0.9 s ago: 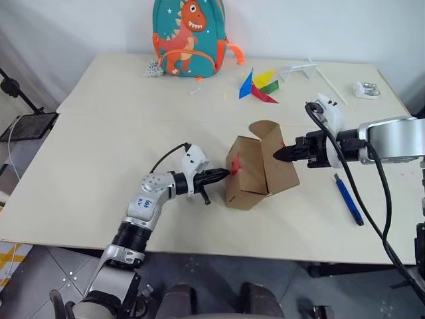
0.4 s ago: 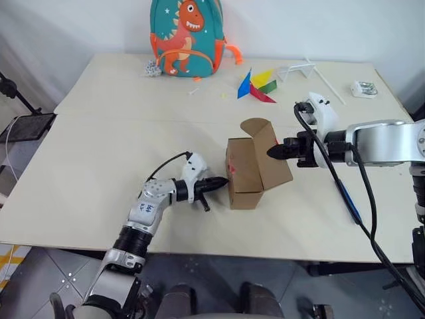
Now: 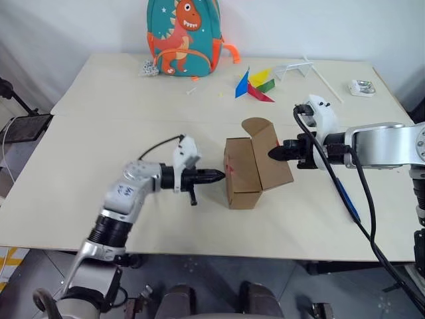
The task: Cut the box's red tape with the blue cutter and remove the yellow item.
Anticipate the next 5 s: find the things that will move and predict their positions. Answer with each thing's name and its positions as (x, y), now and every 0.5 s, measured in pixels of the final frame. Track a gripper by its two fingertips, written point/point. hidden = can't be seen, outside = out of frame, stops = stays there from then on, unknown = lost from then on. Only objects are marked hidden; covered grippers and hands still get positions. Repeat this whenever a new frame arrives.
brown cardboard box: (254, 166) (256, 166) (256, 166) (248, 165) (254, 166) (261, 167) (265, 168) (266, 169) (269, 169) stops
yellow plush toy: hidden hidden hidden (222, 172) (226, 175) (230, 179) (232, 181) (233, 180) (235, 180) stops
left gripper: (225, 174)/(225, 176) (246, 165)/(246, 167) (231, 163)/(231, 165) (211, 165)/(211, 167) (211, 169)/(211, 170) (211, 172)/(211, 173) (205, 174)/(205, 178) (166, 164)/(169, 185) (210, 149)/(212, 178) (236, 169)/(234, 192) (240, 173)/(238, 187)
right gripper: (269, 154)/(268, 155) (271, 153)/(270, 154) (281, 154)/(281, 155) (275, 150)/(275, 151) (274, 150)/(274, 152) (273, 152)/(273, 153) (282, 145)/(281, 151) (305, 155)/(298, 184) (314, 147)/(304, 193) (302, 153)/(295, 193) (300, 159)/(292, 196)

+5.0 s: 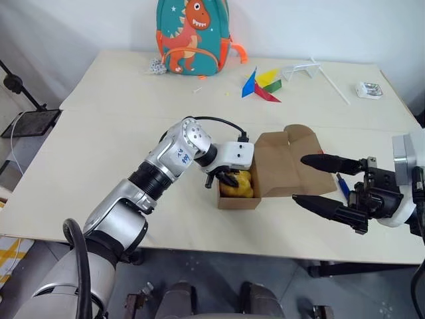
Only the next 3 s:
brown cardboard box: (270, 169) (277, 133) (258, 156) (281, 174) (264, 170) stops
yellow plush toy: (236, 182) (254, 151) (246, 167) (258, 138) (202, 90) (94, 174) (106, 185)
left gripper: (240, 173)/(238, 186) (254, 142)/(252, 149) (249, 160)/(243, 167) (264, 135)/(258, 140) (198, 86)/(199, 90) (92, 171)/(93, 173) (89, 166)/(108, 178)
right gripper: (300, 159)/(292, 197) (312, 157)/(302, 191) (319, 160)/(306, 191) (321, 161)/(304, 192) (312, 144)/(295, 180) (257, 160)/(254, 211) (268, 165)/(263, 209)

